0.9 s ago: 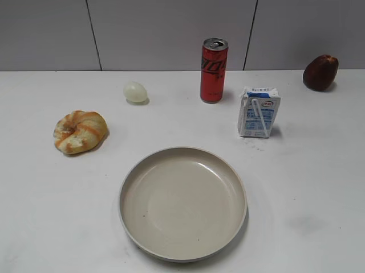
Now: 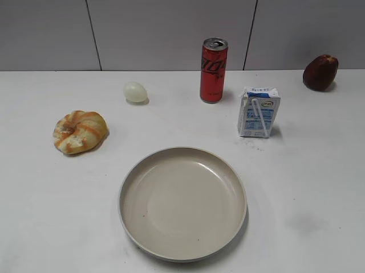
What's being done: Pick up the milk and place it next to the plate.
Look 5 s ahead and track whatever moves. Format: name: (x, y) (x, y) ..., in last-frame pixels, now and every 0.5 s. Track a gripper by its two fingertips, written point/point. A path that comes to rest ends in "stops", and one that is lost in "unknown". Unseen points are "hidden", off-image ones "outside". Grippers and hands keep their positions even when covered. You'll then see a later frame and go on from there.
white and blue milk carton: (258, 113) (258, 113) (258, 113) (258, 113) (258, 113) (249, 108) (210, 90) (193, 93) (189, 121) (186, 126) (186, 126)
robot's right gripper: outside (341, 79)/outside (272, 73)/(276, 47) (257, 106)/(256, 83) (258, 119)/(256, 99) (258, 114)/(257, 103) (212, 94)/(211, 81) (193, 98)/(193, 85) (187, 126)/(188, 113) (183, 133)/(184, 108) (205, 59)/(220, 36)

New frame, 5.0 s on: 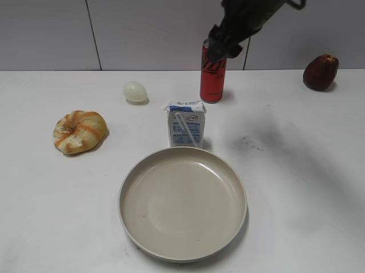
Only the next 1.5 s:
robot's right gripper: (212, 55)/(229, 34) (316, 61)/(345, 55) outside outside

